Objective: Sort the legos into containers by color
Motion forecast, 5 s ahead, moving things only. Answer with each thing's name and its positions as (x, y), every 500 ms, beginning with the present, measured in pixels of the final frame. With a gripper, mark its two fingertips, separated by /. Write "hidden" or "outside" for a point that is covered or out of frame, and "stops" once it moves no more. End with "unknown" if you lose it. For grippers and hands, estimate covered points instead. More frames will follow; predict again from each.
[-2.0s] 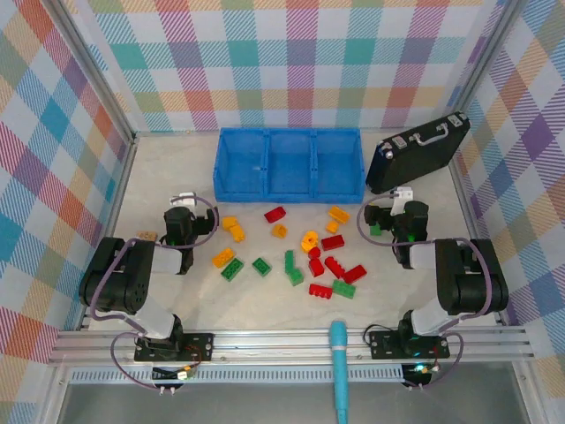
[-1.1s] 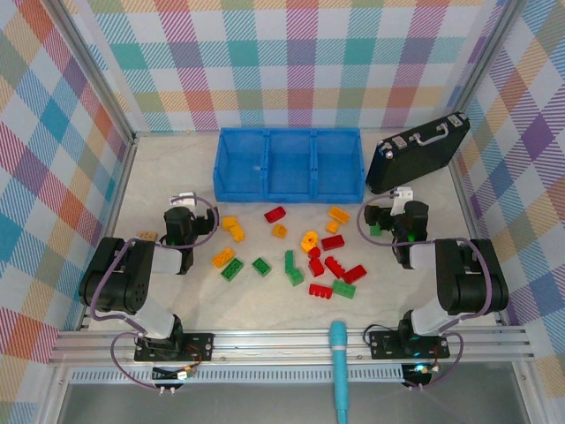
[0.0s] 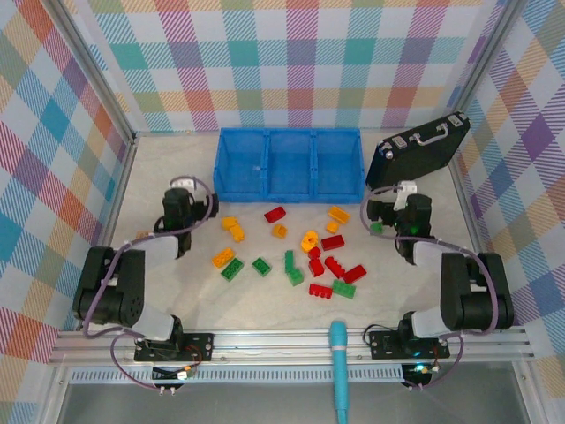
small green brick: (376, 229) (376, 229) (376, 229) (376, 229) hidden (374, 223) hidden hidden hidden (334, 177) (335, 177)
robot's left gripper: (180, 197)/(210, 195) (173, 125)/(210, 127) (188, 126)/(222, 135) (186, 133)/(220, 143) (188, 137)/(222, 147) (189, 139)/(223, 151) (173, 164)/(209, 175) (176, 203)/(210, 207) (193, 258)/(222, 250) (204, 268)/(228, 252) (211, 264)/(234, 248)
robot's right gripper: (375, 201)/(403, 201) (372, 208)/(399, 214) (374, 223)/(396, 231) (367, 220)/(384, 223) (370, 229)/(382, 230) (369, 223)/(377, 223) (344, 174)/(351, 172) (331, 169)/(338, 168) (327, 173)/(339, 170) stops

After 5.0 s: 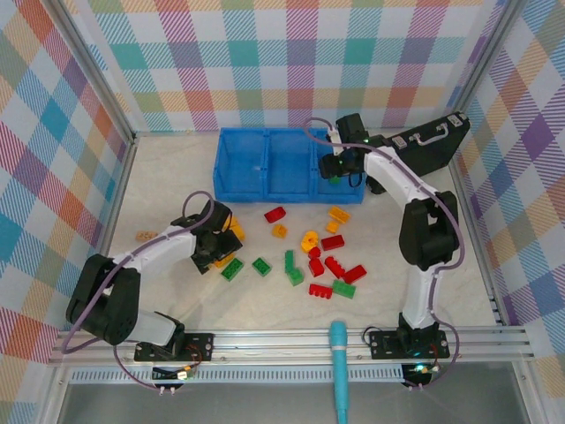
yellow curved brick: (223, 257) (223, 257) (223, 257) hidden hidden hidden hidden (245, 171) stops
long red brick: (354, 274) (354, 274) (354, 274) (354, 274) (354, 274) (354, 274) (354, 274) (354, 274) (353, 257) (353, 241) (349, 212)
robot's left gripper: (211, 264)/(234, 248) (215, 266)/(235, 253) (220, 260)/(234, 251) (224, 198)/(241, 191) (226, 174)/(242, 169) (234, 173)/(248, 168) (234, 168)/(252, 162) (232, 156)/(255, 151) (211, 129)/(237, 126) (187, 150)/(217, 151) (171, 197)/(201, 199)
robot's right gripper: (325, 171)/(340, 168) (324, 174)/(340, 172) (328, 180)/(344, 178) (338, 210)/(355, 209) (350, 246)/(368, 250) (352, 253)/(370, 263) (353, 266)/(368, 281) (353, 269)/(367, 286) (353, 268)/(365, 284) (358, 277)/(363, 283) (348, 202)/(355, 205)

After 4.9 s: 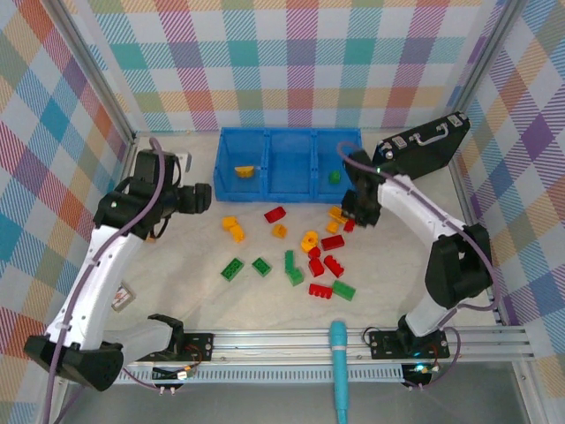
long red brick: (351, 222) (334, 154) (305, 157) (290, 172) (289, 183) stops
small yellow brick: (237, 233) (237, 233) (237, 233) (237, 233) (237, 233) (237, 234) (237, 235) (238, 233) (243, 208) hidden hidden
robot's left gripper: (172, 189)/(203, 192) (188, 237)/(214, 234) (199, 248)/(225, 245) (200, 251)/(227, 248) (205, 244)/(233, 239) (219, 235)/(243, 228) (229, 236)/(247, 229) (234, 237)/(243, 234) (241, 205)/(250, 202) (248, 162)/(256, 159) (243, 165)/(251, 163)
robot's right gripper: (349, 219)/(356, 222) (328, 149)/(336, 148) (297, 154)/(304, 151) (286, 170)/(292, 167) (284, 176)/(294, 171) (294, 181)/(310, 173) (315, 220)/(332, 214) (329, 250)/(347, 246) (331, 264)/(349, 260) (327, 266)/(345, 262) (320, 265)/(338, 262)

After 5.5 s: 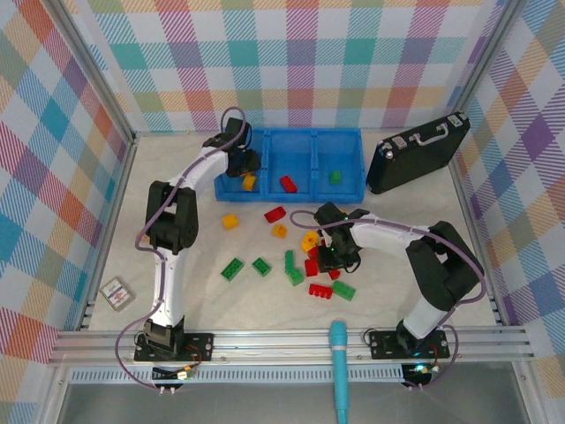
long red brick: (331, 269) (324, 252) hidden hidden hidden (296, 181) (301, 178) hidden hidden (301, 178) (301, 178)
robot's left gripper: (242, 169)/(254, 165) (234, 150)/(250, 146) (208, 167)/(231, 164) (196, 194)/(221, 193) (204, 201)/(228, 199) (204, 200)/(229, 199) (211, 208)/(235, 207) (216, 211)/(240, 210) (219, 211)/(243, 210) (220, 211)/(243, 210) (217, 215)/(241, 213)
robot's right gripper: (324, 269)/(335, 267) (320, 252)/(327, 250) (299, 199)/(306, 196) (283, 178)/(290, 175) (288, 176)/(294, 173) (284, 178)/(297, 172) (276, 172)/(290, 165) (299, 222)/(314, 213) (316, 264)/(333, 254) (310, 291)/(326, 280) (313, 296)/(328, 285)

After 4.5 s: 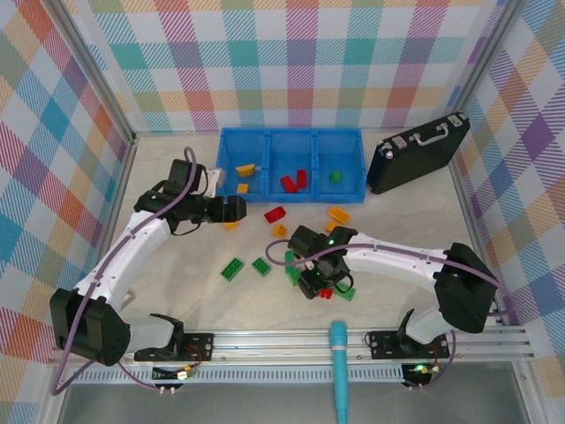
long red brick: (320, 291) (321, 291) (316, 275) (308, 233) hidden hidden hidden (283, 168) stops
robot's left gripper: (220, 211)/(243, 210) (217, 215)/(241, 213) (215, 216)/(239, 214) (206, 226)/(232, 225) (202, 232)/(228, 231) (200, 233)/(226, 229) (204, 225)/(230, 219) (214, 221)/(238, 214) (219, 224)/(240, 216) (224, 224)/(237, 219) (227, 194)/(239, 189)
robot's right gripper: (310, 290)/(326, 280) (313, 296)/(328, 285) (316, 293)/(321, 289) (301, 232)/(308, 229) (289, 170)/(295, 166) (288, 163)/(294, 159) (285, 167)/(295, 160) (291, 159)/(306, 150) (301, 175)/(318, 167) (307, 187)/(324, 180) (320, 211)/(339, 208)

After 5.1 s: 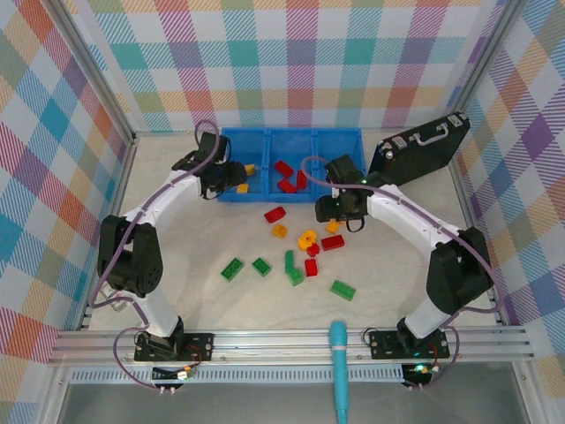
yellow curved brick: hidden (339, 214) (339, 214) (339, 214) (339, 214) (340, 214) (330, 205) (306, 183) (287, 168) (288, 175) (286, 174)
robot's left gripper: (229, 181)/(241, 176) (234, 173)/(246, 168) (238, 167)/(251, 161) (235, 164)/(253, 158) (216, 129)/(240, 125) (204, 142)/(231, 139) (200, 145)/(227, 142) (191, 148)/(218, 144) (165, 154)/(196, 150) (151, 164)/(184, 160) (203, 142)/(233, 148)
robot's right gripper: (323, 214)/(343, 213) (340, 213)/(363, 215) (337, 212)/(361, 223) (332, 207)/(356, 220) (328, 207)/(352, 220) (333, 210)/(350, 218) (339, 216)/(355, 221) (345, 187)/(362, 191) (294, 134)/(306, 133) (269, 151)/(282, 149) (314, 149)/(330, 147)

